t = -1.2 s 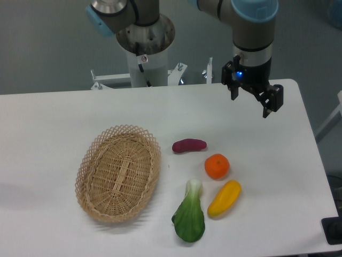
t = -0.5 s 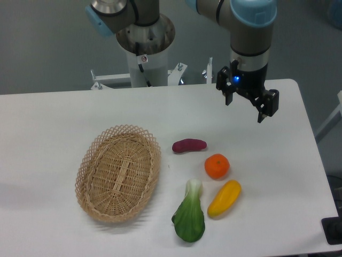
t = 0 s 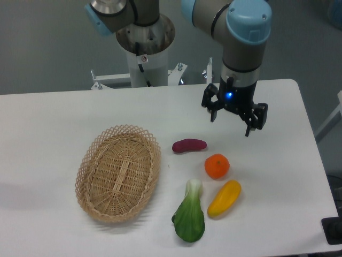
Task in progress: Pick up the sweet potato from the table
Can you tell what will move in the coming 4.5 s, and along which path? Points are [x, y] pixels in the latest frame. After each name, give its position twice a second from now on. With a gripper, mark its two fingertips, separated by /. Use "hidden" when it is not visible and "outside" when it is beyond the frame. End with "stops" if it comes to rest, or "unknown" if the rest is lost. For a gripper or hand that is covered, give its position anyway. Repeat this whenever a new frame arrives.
purple sweet potato: [189, 146] [189, 146] [189, 146] [189, 146] [189, 146] [189, 146] [190, 146] [195, 146] [210, 148] [235, 149]
gripper: [247, 131]/[215, 118] [238, 154]/[206, 144] [222, 152]/[199, 134] [200, 154]/[187, 131] [190, 156]/[179, 133] [187, 155]/[177, 133] [186, 151]/[181, 142] [188, 150]/[184, 142] [203, 150]/[197, 142] [233, 154]/[224, 147]

